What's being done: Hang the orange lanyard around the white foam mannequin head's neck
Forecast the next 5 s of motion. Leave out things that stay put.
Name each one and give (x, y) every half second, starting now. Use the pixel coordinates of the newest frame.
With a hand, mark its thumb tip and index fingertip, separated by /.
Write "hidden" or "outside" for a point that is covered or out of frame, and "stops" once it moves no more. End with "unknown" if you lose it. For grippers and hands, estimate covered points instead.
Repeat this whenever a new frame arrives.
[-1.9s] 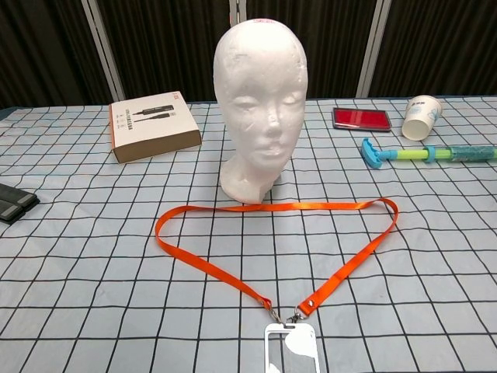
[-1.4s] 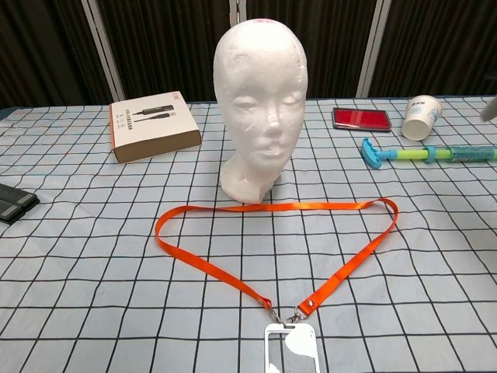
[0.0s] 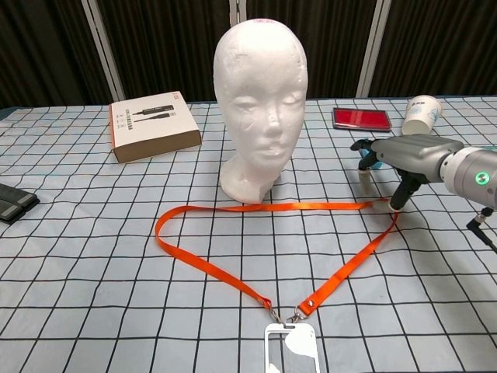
orange lanyard with badge holder: (277, 274) (278, 274) (280, 273) (282, 271) (282, 269) (283, 269) (284, 271) (284, 270) (278, 256) (265, 208) (264, 148)
left robot hand: outside outside outside outside (131, 182)/(144, 166) (176, 201)/(185, 190) (183, 212)/(189, 203) (180, 208)/(183, 203) (154, 178)/(155, 172) (137, 110)/(137, 105) (140, 60)/(140, 54)
right robot hand: (374, 204)/(367, 193) (377, 205)/(372, 197) (379, 201)/(376, 195) (380, 195)/(377, 190) (379, 189)/(377, 185) (379, 190)/(376, 185) (381, 193)/(378, 189) (381, 191)/(378, 186) (382, 166)/(378, 161) (381, 102)/(375, 98) (386, 41)/(379, 37)

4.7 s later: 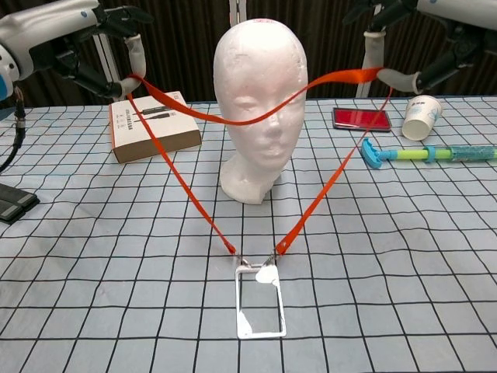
orange lanyard with badge holder: (260, 185) (266, 124) (268, 106) (268, 110) (271, 123) (275, 159) (277, 176) stops
left robot hand: (138, 80)/(139, 75) (141, 46)/(141, 40) (149, 29)/(150, 23) (162, 33)/(163, 26) (171, 51)/(168, 8) (158, 54)/(154, 0) (86, 55)/(78, 0) outside outside outside outside
right robot hand: (379, 73)/(372, 70) (391, 20)/(384, 15) (388, 7)/(384, 2) (374, 17)/(374, 11) (367, 39)/(367, 4) (395, 43)/(397, 0) (452, 44)/(461, 0) (485, 102)/(442, 76) (415, 169)/(356, 171) (340, 207)/(289, 211) (324, 220)/(278, 224)

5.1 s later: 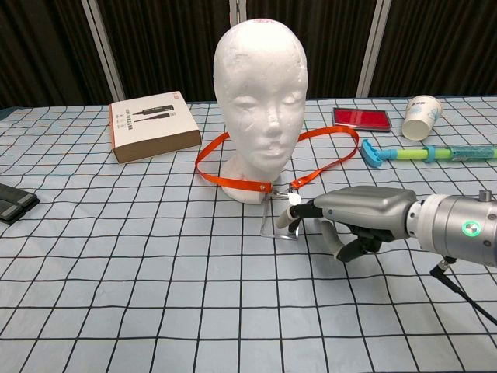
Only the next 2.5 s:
orange lanyard with badge holder: (277, 176) (276, 179) (277, 196) (281, 217) (281, 222) (281, 222)
right robot hand: (324, 222)/(279, 226) (322, 237)/(274, 240) (329, 265)/(274, 270) (345, 295)/(282, 304) (388, 272)/(311, 277) (475, 155)/(391, 141)

